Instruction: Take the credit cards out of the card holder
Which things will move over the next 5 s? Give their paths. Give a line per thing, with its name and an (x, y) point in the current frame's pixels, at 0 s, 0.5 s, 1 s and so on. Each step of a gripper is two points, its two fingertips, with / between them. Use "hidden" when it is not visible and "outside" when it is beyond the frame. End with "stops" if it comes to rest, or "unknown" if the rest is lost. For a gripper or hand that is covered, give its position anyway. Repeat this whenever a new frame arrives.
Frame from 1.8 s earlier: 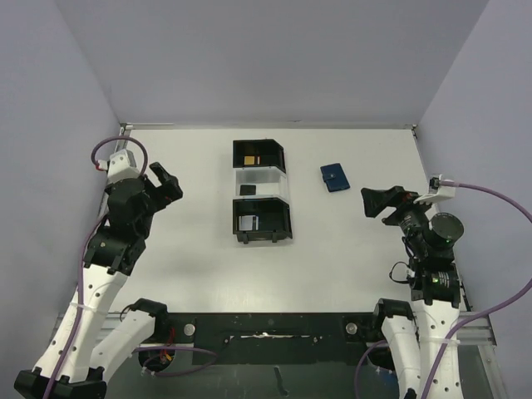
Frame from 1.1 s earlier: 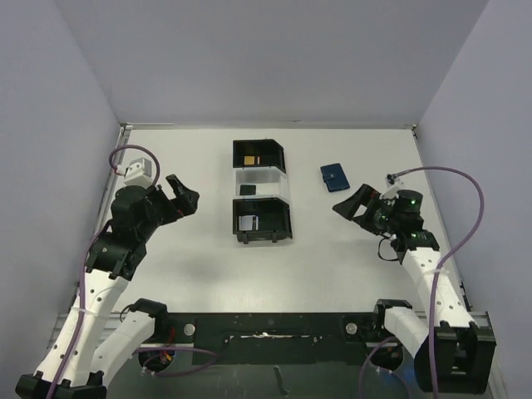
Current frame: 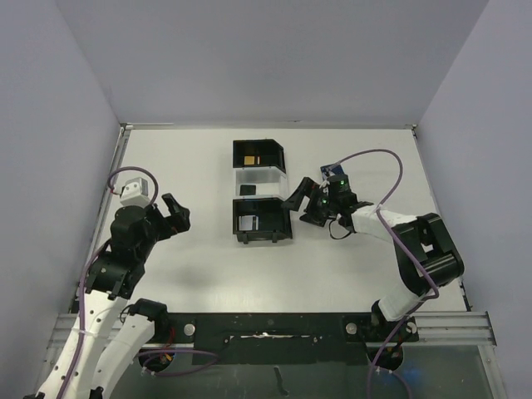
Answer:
black and white three-bin tray: (261, 191) (255, 188) (252, 185) (251, 184) (251, 184) (251, 184) (251, 184) (253, 184) (264, 188) (274, 195) (275, 197)
left gripper: (166, 195)/(189, 214) (160, 195)/(182, 210) (155, 194)/(177, 206) (154, 193)/(175, 204) (154, 193)/(175, 204) (154, 193)/(175, 204) (154, 193)/(176, 204) (155, 193)/(176, 204) (155, 192)/(177, 204) (157, 191)/(178, 204) (162, 191)/(184, 205)
right gripper: (283, 206)/(301, 219) (264, 209)/(280, 223) (247, 205)/(263, 215) (241, 191)/(255, 194) (241, 186)/(254, 188) (244, 191)/(255, 195) (246, 194)/(255, 197) (247, 197)/(256, 200) (248, 198)/(256, 202) (249, 202)/(257, 205) (275, 193)/(287, 197)

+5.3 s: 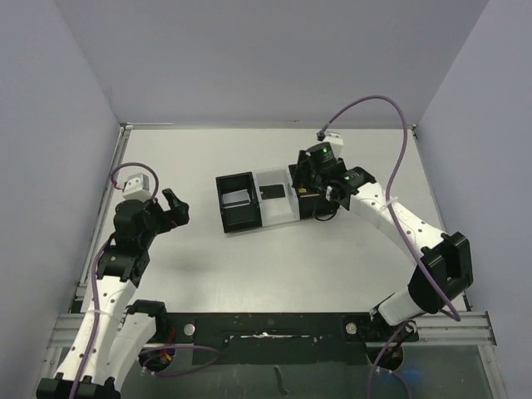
blue card holder: hidden (335, 177) hidden hidden hidden hidden (341, 177) (341, 177) (343, 182) (338, 226) (326, 259)
left gripper: (166, 190)/(188, 206) (177, 192)/(196, 214) (177, 192)/(196, 214) (177, 192)/(196, 214) (177, 192)/(197, 213) (174, 191)/(194, 213) (173, 191)/(193, 212) (171, 191)/(192, 211) (170, 190)/(191, 210) (171, 190)/(192, 211) (190, 194)/(212, 216)
right gripper: (295, 185)/(310, 189) (288, 202)/(304, 205) (295, 198)/(307, 198) (295, 198)/(307, 198) (288, 198)/(302, 199) (289, 191)/(306, 194) (327, 157)/(342, 161) (337, 161)/(354, 169) (340, 171)/(357, 180) (336, 220)/(351, 228) (326, 249)/(340, 257)

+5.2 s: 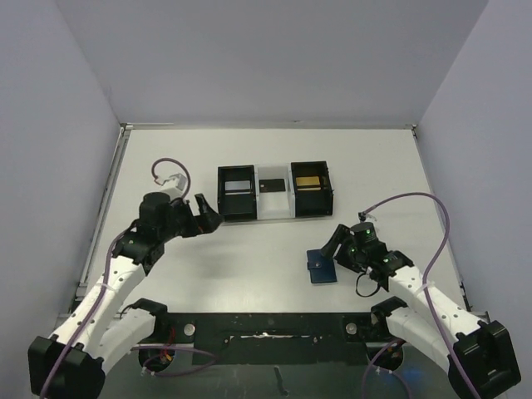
blue card holder: (322, 266) (315, 268) (308, 270) (304, 271) (302, 270) (302, 270) (306, 272) (310, 273) (310, 273) (305, 269) (298, 266)
left gripper: (199, 195)/(222, 219) (241, 223)/(257, 236) (282, 250)/(293, 253) (312, 267)/(319, 264) (307, 268)/(313, 264) (296, 269)/(301, 265) (293, 267)/(297, 264) (287, 266)/(291, 264) (291, 268)/(295, 265) (290, 263)/(293, 260) (288, 257)/(292, 254)
right gripper: (322, 253)/(337, 261) (320, 258)/(331, 266) (318, 263)/(326, 271) (317, 266)/(322, 274) (315, 265)/(321, 274) (313, 264)/(319, 273) (313, 267)/(321, 274) (319, 267)/(326, 274) (322, 261)/(331, 270) (310, 257)/(322, 266) (298, 254)/(313, 263)

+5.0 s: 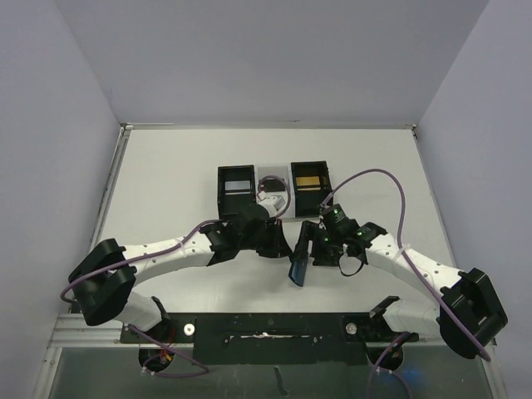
left gripper: (288, 257)/(292, 254) (284, 257)/(287, 254) (278, 259)/(282, 256) (277, 261)/(281, 258) (271, 268)/(275, 265) (268, 275)/(272, 273) stops
right gripper: (298, 254)/(313, 263) (305, 255)/(317, 262) (314, 257)/(327, 264) (310, 255)/(326, 263) (305, 261)/(320, 268) (295, 263)/(311, 270) (288, 259)/(304, 266) (294, 251)/(310, 255) (307, 261)/(322, 267) (306, 267)/(319, 272) (305, 265)/(319, 270)

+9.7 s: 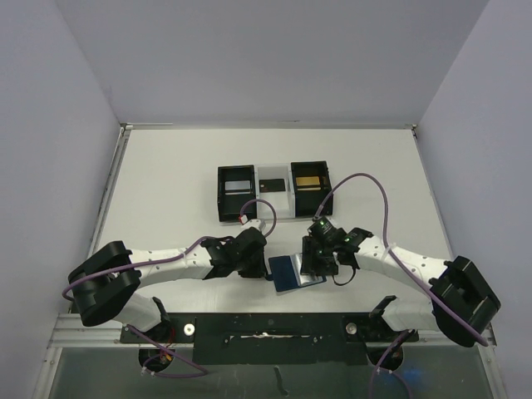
right gripper: (302, 271)/(317, 274) (300, 271)/(315, 275) (298, 272)/(313, 275) (296, 272)/(313, 275) (295, 273)/(312, 274) (294, 273)/(311, 274) (295, 274)/(311, 274) (294, 273)/(310, 274) (292, 272)/(309, 273) (289, 272)/(305, 273) (285, 271)/(301, 273)

